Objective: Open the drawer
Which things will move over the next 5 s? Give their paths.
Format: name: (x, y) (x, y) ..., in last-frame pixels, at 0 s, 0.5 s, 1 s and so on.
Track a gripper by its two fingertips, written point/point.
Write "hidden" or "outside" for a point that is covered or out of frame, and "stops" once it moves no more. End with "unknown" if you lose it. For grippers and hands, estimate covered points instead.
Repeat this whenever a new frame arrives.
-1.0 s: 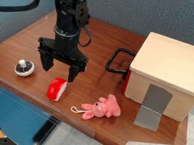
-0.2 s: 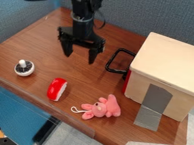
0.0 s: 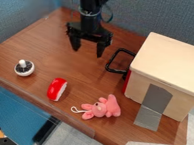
wooden drawer with red front: (149, 72) (149, 72) (149, 72) (148, 71) (144, 70) (133, 65) (120, 60) (110, 53) (106, 51) (106, 54) (106, 56)
green toy cucumber: hidden hidden hidden hidden hidden hidden (121, 54) (114, 47) (110, 44) (110, 47) (110, 50)
blue cloth: hidden hidden hidden hidden hidden (140, 62) (127, 57) (117, 48) (113, 46) (113, 49) (113, 51)
black robot gripper: (76, 51)/(99, 58) (85, 57)/(107, 63) (92, 61)/(114, 65) (92, 69)/(111, 73) (98, 68)/(105, 69) (87, 64)/(93, 65) (74, 59)/(80, 60) (63, 53)/(69, 55) (59, 51)/(65, 53) (59, 50)/(65, 52) (60, 49)/(65, 51)

